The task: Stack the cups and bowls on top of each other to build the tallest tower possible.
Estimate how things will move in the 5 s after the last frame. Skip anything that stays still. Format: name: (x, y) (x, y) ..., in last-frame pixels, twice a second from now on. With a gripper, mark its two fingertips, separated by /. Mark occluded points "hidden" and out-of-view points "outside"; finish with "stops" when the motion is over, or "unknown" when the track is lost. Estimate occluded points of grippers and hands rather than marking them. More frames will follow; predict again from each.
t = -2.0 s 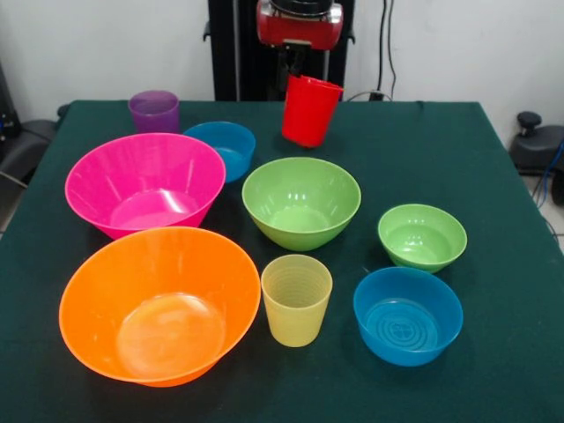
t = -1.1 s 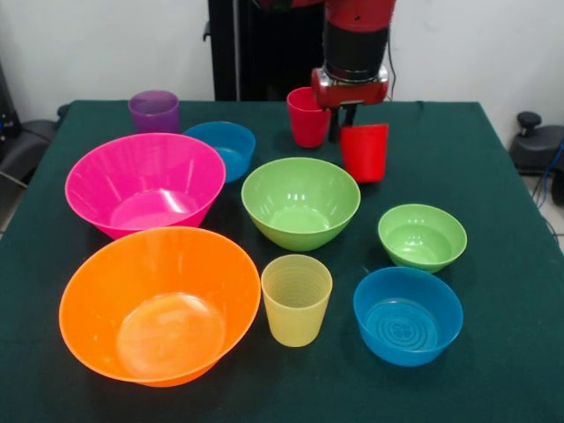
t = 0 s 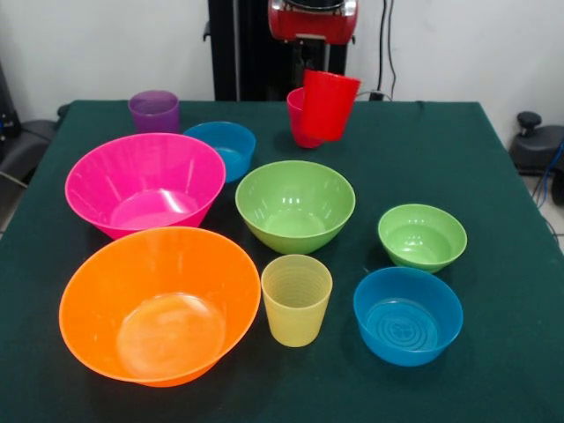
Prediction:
red cup: (328, 105) (340, 123) (349, 142) (350, 150) (346, 154) (332, 144) (335, 143) (344, 147) (323, 142) (300, 142) (279, 152)
large green bowl: (295, 206) (295, 206) (297, 205) (306, 197) (301, 198) (292, 201) stops
gripper: (305, 87)/(305, 87) (318, 98)/(318, 98) (325, 125)/(325, 125) (329, 131)/(329, 131) (326, 136)/(326, 136) (312, 127)/(312, 127) (308, 119)/(308, 119) (326, 128)/(326, 128) (306, 127)/(306, 127) (280, 118)/(280, 118) (260, 129)/(260, 129)

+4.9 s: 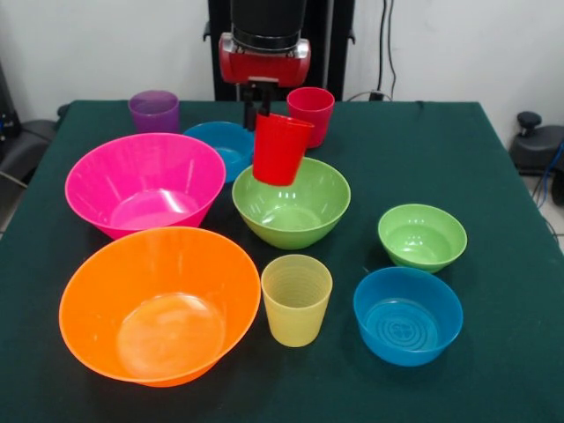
red cup: (280, 149) (275, 167) (299, 181) (307, 187) (305, 188) (302, 188) (297, 188) (292, 187) (288, 187) stops
gripper: (263, 128)/(263, 128) (254, 146)/(254, 146) (280, 165)/(280, 165) (286, 172)/(286, 172) (284, 173)/(284, 173) (282, 173)/(282, 173) (277, 172)/(277, 172) (271, 171)/(271, 171) (266, 174)/(266, 174) (266, 175)/(266, 175) (269, 176)/(261, 176)

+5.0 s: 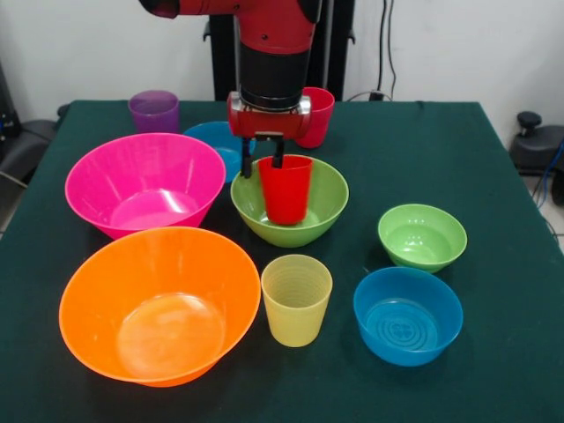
gripper: (270, 176)/(260, 176) (282, 179)/(253, 178) (277, 176)/(247, 175) (263, 144)/(230, 140) (263, 136)/(230, 132) (261, 146)/(228, 142) (257, 160)/(224, 156) (243, 183)/(209, 179) (243, 193)/(209, 190) (243, 197)/(210, 194) (224, 190)/(191, 190)

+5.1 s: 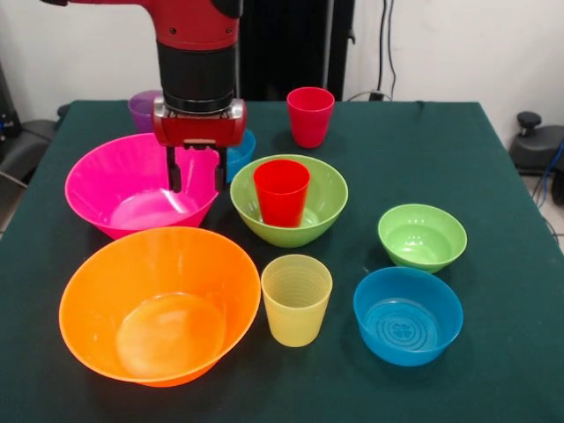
large pink bowl: (145, 188) (145, 188) (145, 188) (139, 187) (127, 185) (123, 183) stops
gripper: (221, 190)/(188, 190) (225, 191)/(193, 192) (246, 200)/(215, 202) (251, 199)/(219, 198) (233, 196)/(201, 194) (226, 184)/(194, 182) (222, 120)/(191, 116) (223, 123)/(191, 120) (206, 137)/(175, 140) (202, 146)/(173, 152) (188, 154)/(158, 161)

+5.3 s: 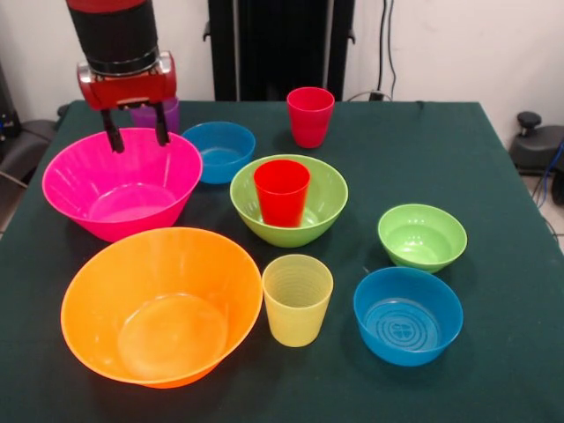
large pink bowl: (123, 183) (123, 183) (123, 183) (123, 183) (123, 183) (123, 183) (123, 183) (120, 185) (106, 175) (95, 156) (99, 159)
gripper: (161, 142)/(128, 148) (134, 140)/(97, 144) (106, 174)/(69, 177) (103, 205)/(69, 212) (108, 213)/(74, 221) (105, 214)/(71, 222) (88, 212)/(55, 220) (69, 203)/(36, 211) (65, 193)/(34, 200) (67, 199)/(36, 205) (65, 193)/(37, 198)

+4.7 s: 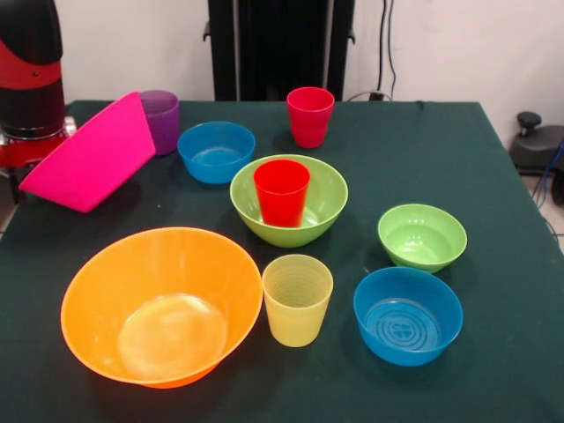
large pink bowl: (94, 155) (102, 161) (103, 163) (104, 164) (109, 170) (119, 182) (133, 174) (144, 164) (147, 160) (150, 161) (158, 157)
small blue bowl: (219, 152) (219, 152) (219, 152) (219, 152) (219, 152) (219, 152) (225, 148) (234, 143) (238, 141) (240, 140) (247, 138)
purple cup: (155, 121) (155, 121) (155, 121) (155, 121) (155, 121) (155, 121) (156, 119) (159, 115) (161, 113) (161, 113) (163, 102)
gripper: (66, 198)/(36, 203) (66, 193)/(38, 198) (65, 192)/(37, 196) (66, 189)/(38, 193) (68, 184)/(42, 188) (71, 182)/(51, 186) (81, 175)/(67, 177) (90, 166)/(80, 168) (108, 156)/(80, 161) (114, 153)/(86, 159) (106, 157)/(97, 159)

